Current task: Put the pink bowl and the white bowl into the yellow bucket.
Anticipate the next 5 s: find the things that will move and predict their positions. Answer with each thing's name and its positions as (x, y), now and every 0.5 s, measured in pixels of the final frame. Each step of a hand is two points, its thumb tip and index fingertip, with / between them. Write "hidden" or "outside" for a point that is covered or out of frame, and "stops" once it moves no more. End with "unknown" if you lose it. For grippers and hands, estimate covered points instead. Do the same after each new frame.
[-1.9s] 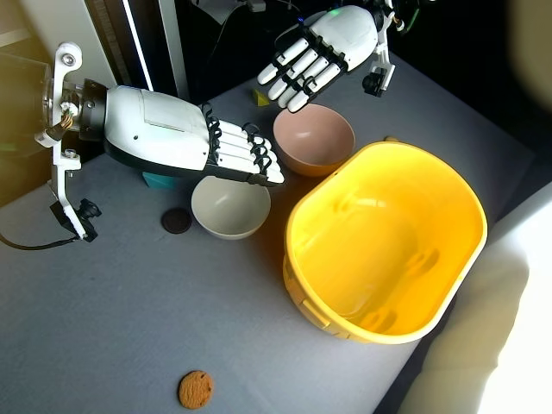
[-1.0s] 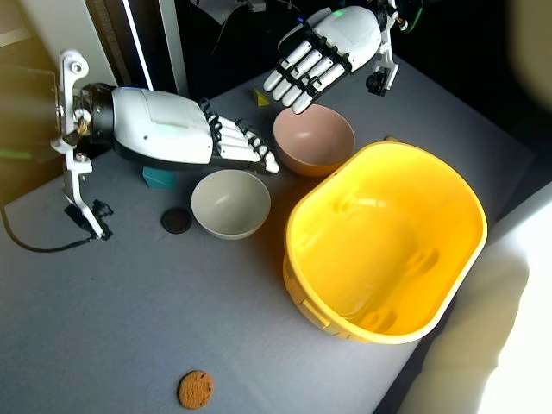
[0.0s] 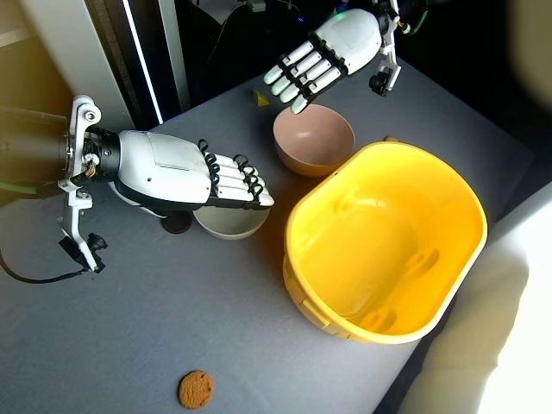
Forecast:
pink bowl: (314, 141) (314, 141) (314, 141) (314, 141) (314, 141) (314, 140) (313, 139) (313, 139) (314, 135) (314, 131) (314, 122)
white bowl: (231, 204) (231, 204) (231, 204) (231, 204) (231, 204) (232, 205) (233, 206) (234, 207) (227, 208) (221, 209) (224, 204)
left robot hand: (190, 207)/(258, 174) (188, 215)/(249, 182) (186, 223)/(241, 191) (188, 223)/(241, 191) (190, 223)/(242, 191) (192, 223)/(241, 196) (195, 223)/(240, 200) (198, 223)/(239, 204) (191, 225)/(228, 205) (185, 226)/(217, 205) (187, 220)/(219, 199)
right robot hand: (295, 57)/(267, 81) (305, 74)/(276, 98) (316, 91)/(285, 116) (319, 102)/(287, 125) (323, 114)/(288, 135) (325, 116)/(290, 136) (327, 118)/(292, 138) (329, 120)/(294, 140) (330, 118)/(300, 132) (332, 116)/(306, 124) (332, 98)/(311, 107)

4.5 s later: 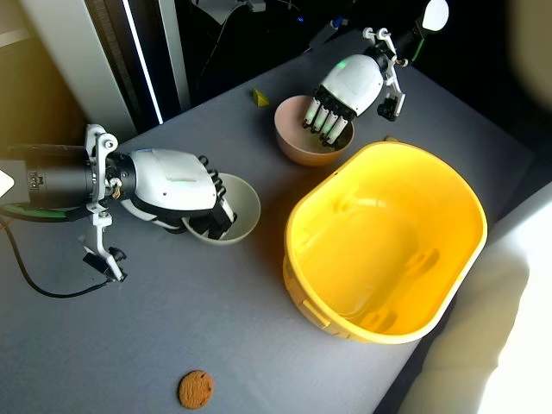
pink bowl: (314, 131) (314, 122) (315, 113) (315, 103) (339, 100) (366, 95) (390, 101) (410, 122) (426, 152) (450, 169) (463, 167)
white bowl: (221, 209) (224, 204) (227, 200) (229, 195) (243, 188) (254, 183) (258, 184) (268, 191) (269, 199) (276, 206) (309, 210)
left robot hand: (185, 226)/(217, 205) (187, 220)/(219, 199) (188, 213)/(221, 193) (189, 207)/(223, 186) (199, 201)/(232, 182) (208, 196)/(240, 178) (212, 204)/(244, 179) (222, 216)/(252, 186) (224, 231)/(253, 198) (232, 245)/(261, 209) (261, 248)/(292, 212)
right robot hand: (332, 116)/(306, 124) (332, 98)/(311, 107) (331, 80)/(317, 90) (331, 62)/(322, 72) (357, 59)/(345, 70) (383, 55)/(369, 66) (403, 58)/(390, 71) (419, 76)/(405, 90) (433, 101)/(420, 117) (450, 113)/(439, 132) (461, 108)/(450, 130)

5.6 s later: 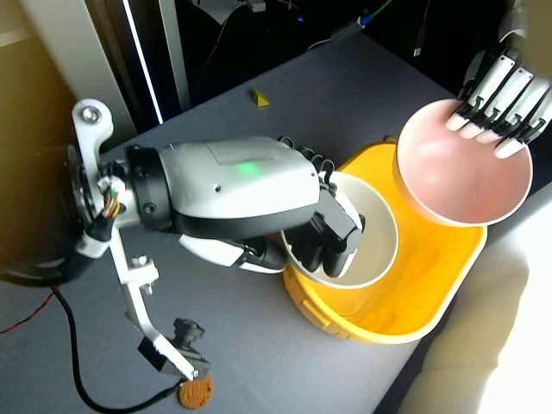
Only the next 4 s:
pink bowl: (463, 163) (461, 162) (461, 160) (425, 182) (390, 204) (384, 210) stops
white bowl: (340, 230) (339, 244) (351, 254) (348, 264) (344, 274) (342, 279) stops
left robot hand: (285, 260)/(323, 228) (288, 274)/(323, 241) (300, 285)/(336, 254) (307, 277)/(356, 250) (313, 269)/(377, 246) (276, 219)/(358, 188) (243, 176)/(329, 139) (202, 151)/(280, 115) (183, 142)/(257, 105)
right robot hand: (461, 103)/(450, 126) (457, 102)/(448, 126) (458, 100)/(448, 124) (447, 101)/(456, 122) (436, 102)/(464, 119) (387, 89)/(408, 111) (323, 73)/(319, 100) (272, 59)/(254, 82) (253, 53)/(235, 74)

